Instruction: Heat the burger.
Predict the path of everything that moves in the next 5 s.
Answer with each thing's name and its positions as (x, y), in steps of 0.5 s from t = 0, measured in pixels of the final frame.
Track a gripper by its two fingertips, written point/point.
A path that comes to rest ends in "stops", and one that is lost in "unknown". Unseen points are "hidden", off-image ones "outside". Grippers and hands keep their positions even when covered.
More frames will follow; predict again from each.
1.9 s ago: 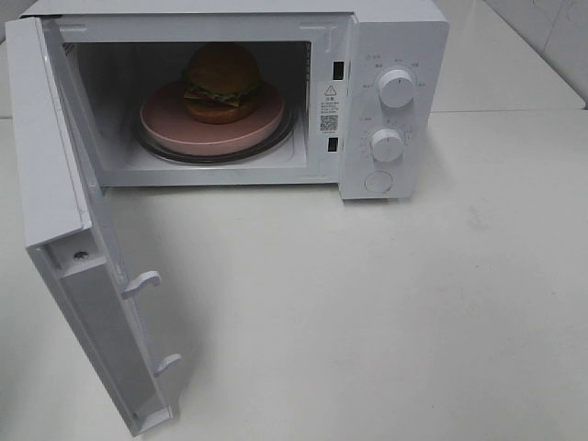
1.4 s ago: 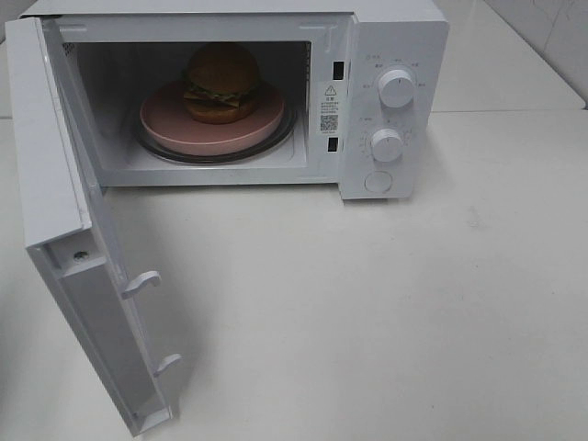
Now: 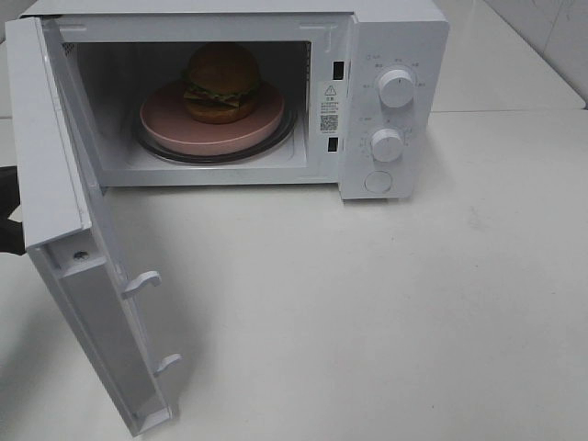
white microwave door: (81, 215) (149, 182) (187, 143) (192, 127) (197, 116) stops
left gripper: (26, 173)/(28, 182) (92, 153)/(94, 163) (143, 127)/(146, 137) (208, 107)/(212, 116) (278, 96)/(284, 104) (303, 86)/(309, 94) (298, 121)/(304, 128) (283, 185)/(288, 193) (186, 174)/(191, 183) outside outside

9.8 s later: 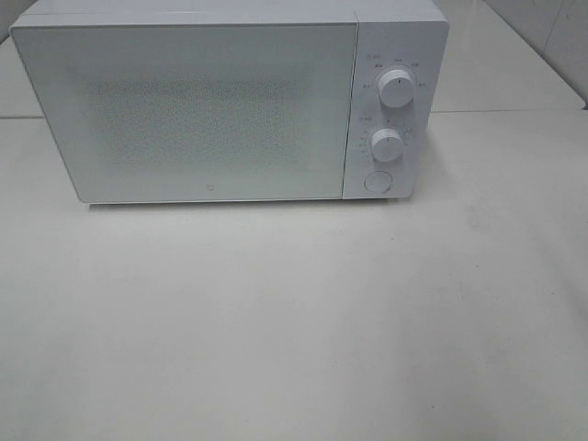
right gripper: outside (536, 88)/(577, 81) (518, 108)/(567, 105) (485, 133)/(557, 135) (432, 154)/(509, 157) (383, 157)/(461, 158) (372, 153)/(444, 153) (359, 145)/(429, 145) (358, 141)/(424, 141) (358, 142)/(422, 142) (358, 142)/(412, 142)

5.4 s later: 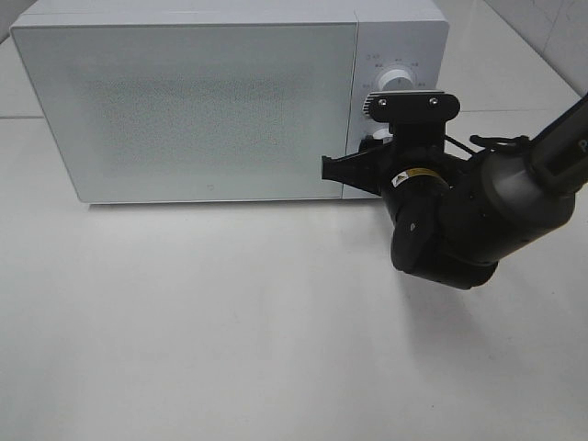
right gripper: (369, 141)/(405, 142) (370, 141)/(403, 143) (373, 136)/(402, 151) (379, 130)/(392, 159) (386, 128)/(385, 161) (388, 128)/(383, 161) (387, 128)/(384, 161) (387, 128)/(384, 161) (387, 126)/(383, 162) (390, 119)/(381, 170) (388, 112)/(385, 177)

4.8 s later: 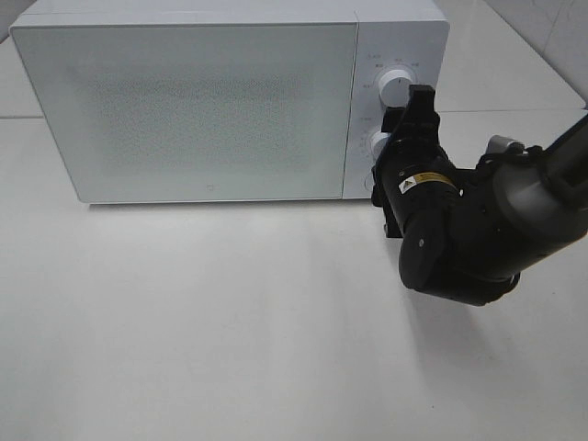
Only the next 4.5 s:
right gripper: (392, 113)/(381, 175) (382, 110)/(390, 182) (370, 171)/(385, 157) outside outside outside outside outside outside outside

